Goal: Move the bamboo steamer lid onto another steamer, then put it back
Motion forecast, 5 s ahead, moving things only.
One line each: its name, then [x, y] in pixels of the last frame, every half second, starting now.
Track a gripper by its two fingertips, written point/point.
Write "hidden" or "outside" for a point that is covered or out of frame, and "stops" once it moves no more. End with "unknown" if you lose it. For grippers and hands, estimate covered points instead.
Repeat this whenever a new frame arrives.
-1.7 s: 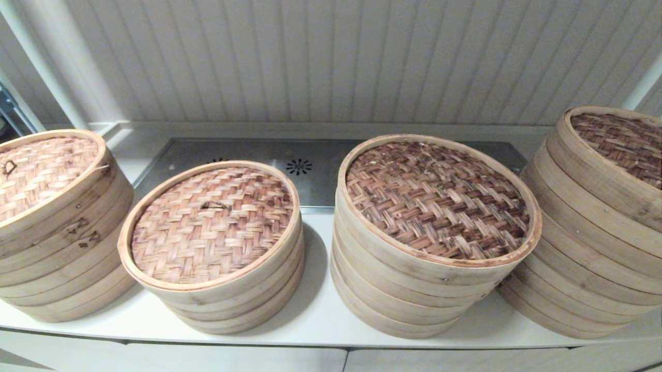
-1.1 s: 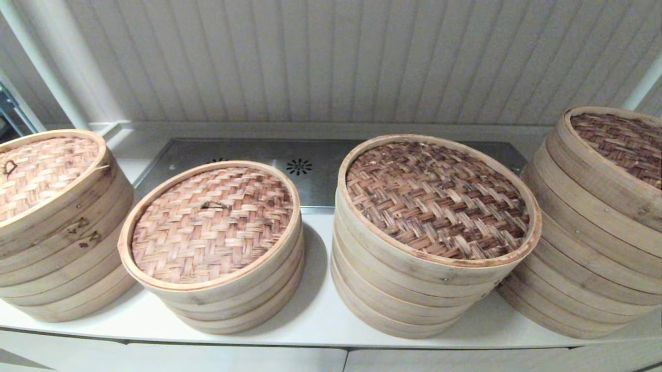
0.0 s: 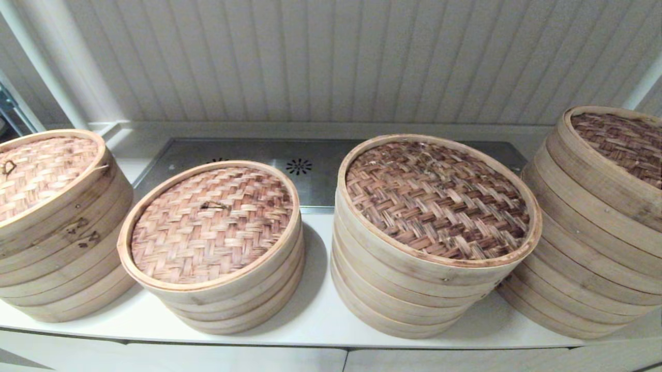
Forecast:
dark woven bamboo steamer lid: [438, 206] [438, 206] [438, 206] [438, 206] [438, 206] [439, 201] [445, 191] [470, 153] [521, 127] [572, 101] [612, 86]
right gripper: outside [474, 170]/[476, 164] [419, 172]/[424, 166] [392, 173]/[402, 166] [413, 169]/[418, 164] [422, 161]/[425, 156] [427, 148]/[429, 143] [450, 109]/[453, 104] [521, 81]/[523, 76] [591, 53]/[593, 48] [642, 33]/[644, 28]

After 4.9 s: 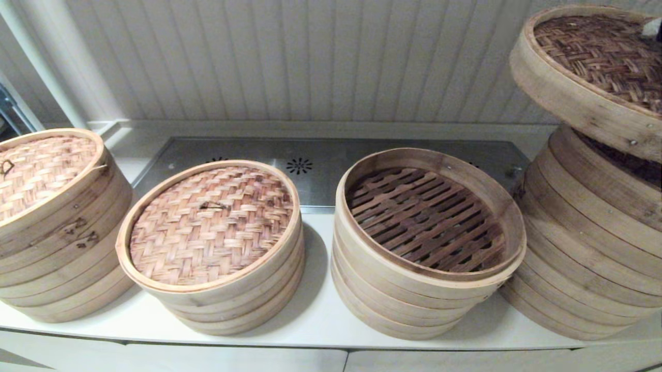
dark woven bamboo steamer lid: [609, 82] [619, 99] [629, 117] [636, 129] [637, 130] [638, 128] [640, 126] [641, 131] [643, 133] [642, 131] [640, 128]

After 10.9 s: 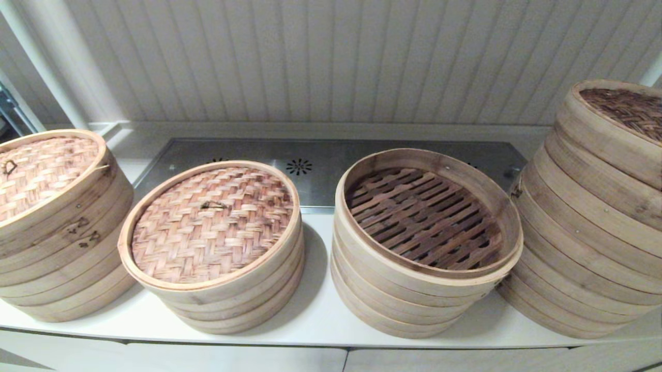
left gripper: outside outside outside [192, 230]/[185, 222] [208, 219]/[185, 195] [221, 217]/[192, 186] [228, 218]/[196, 185] [230, 218]/[200, 187] [232, 216]/[206, 192] [234, 215]/[213, 196] [216, 209]/[213, 205]

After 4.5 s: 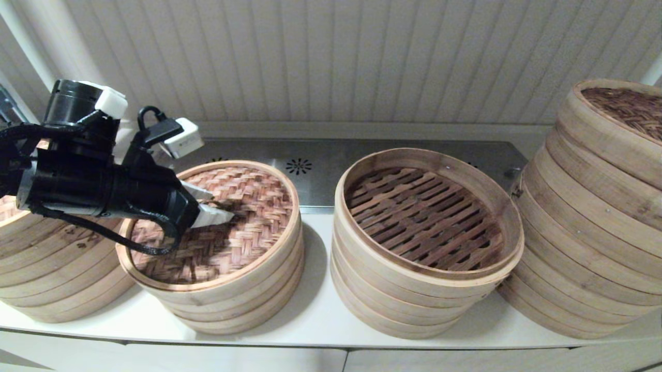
light woven bamboo steamer lid: [210, 231] [210, 231] [204, 227] [204, 227] [204, 227] [204, 227] [204, 227] [204, 227] [201, 218] [197, 202] [193, 185]
left gripper: [234, 215]/[213, 196] [216, 208]/[213, 204] [211, 197]/[209, 192] [204, 184]/[200, 180] [211, 192]/[196, 181] [210, 198]/[199, 189] [207, 203]/[204, 198] [211, 201]/[208, 197] [210, 189]/[207, 186] [204, 170]/[202, 167] [198, 151]/[196, 147]

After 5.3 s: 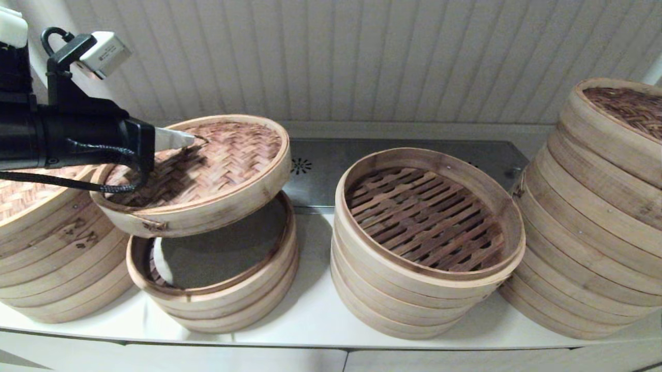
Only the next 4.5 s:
light woven bamboo steamer lid: [191, 176] [171, 158] [129, 140] [99, 136] [70, 135] [42, 140] [26, 147] [20, 154] [19, 159] [20, 164]
left gripper: [194, 141]/[192, 136] [172, 118]/[170, 114] [132, 100]/[130, 96] [94, 97]/[92, 93] [56, 96]/[54, 92] [16, 103]/[14, 99] outside outside outside outside

